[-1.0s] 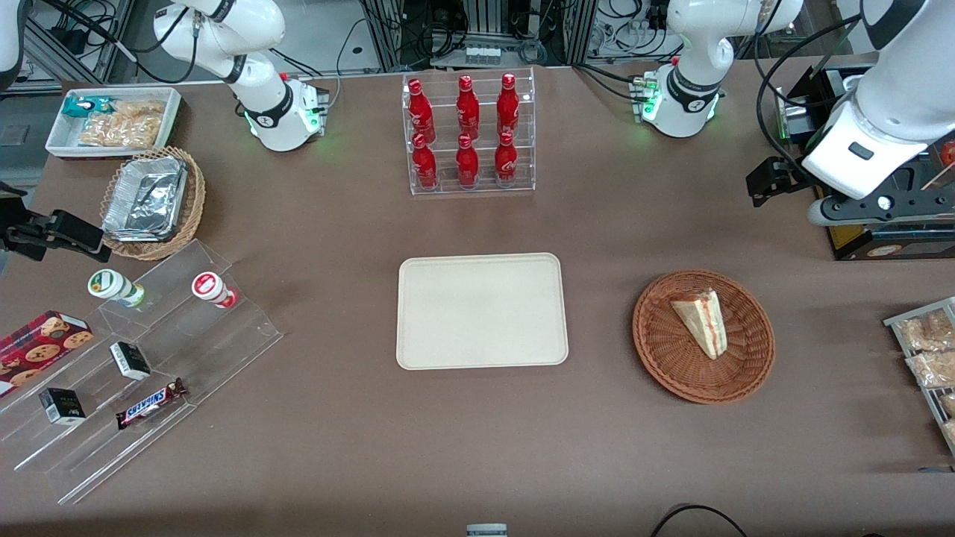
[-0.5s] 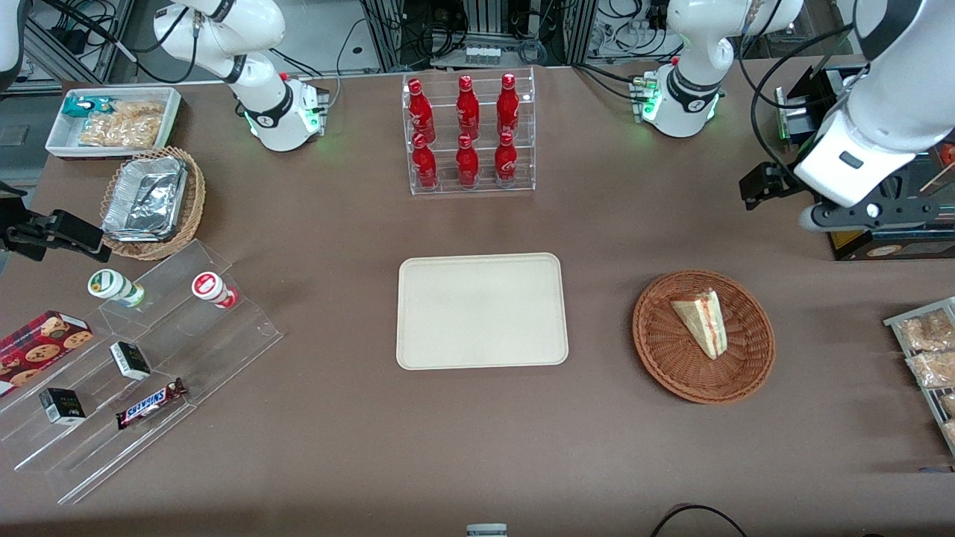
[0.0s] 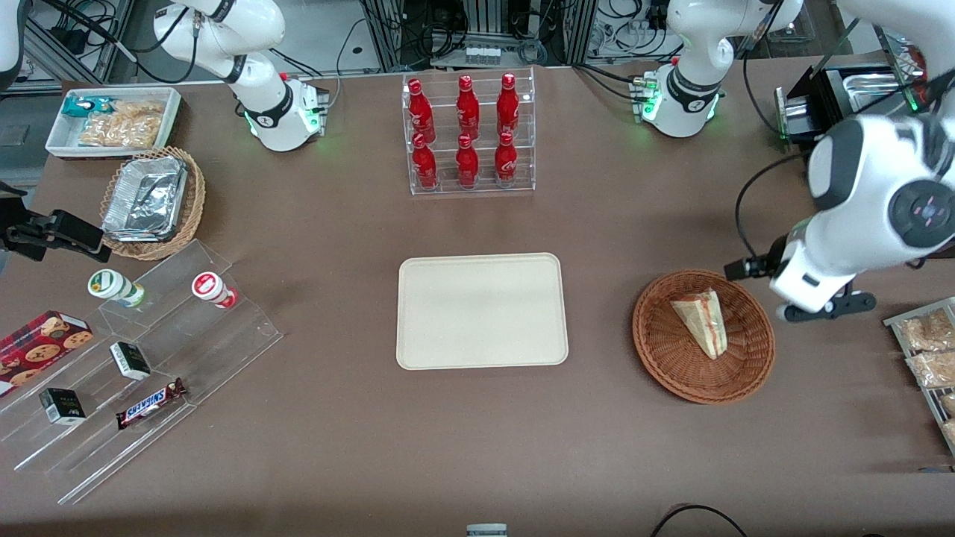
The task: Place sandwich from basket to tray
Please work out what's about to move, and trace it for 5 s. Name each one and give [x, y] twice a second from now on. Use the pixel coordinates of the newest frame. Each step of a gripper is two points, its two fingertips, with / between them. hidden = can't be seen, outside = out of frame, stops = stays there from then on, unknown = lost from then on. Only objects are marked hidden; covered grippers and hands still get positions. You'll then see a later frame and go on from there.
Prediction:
wrapped triangular sandwich: [701, 321] [701, 321] [698, 321] [695, 322] [658, 313] [594, 298] [558, 289] hidden hidden hidden hidden
right gripper: [770, 307]/[792, 307] [724, 327]/[736, 340] [711, 329]/[724, 331] [699, 330]/[712, 323] [655, 321]/[670, 312] [588, 304]/[606, 301] [529, 297]/[548, 297] [480, 303]/[500, 303] [473, 304]/[493, 304] [510, 305]/[531, 305] [606, 308]/[628, 308]

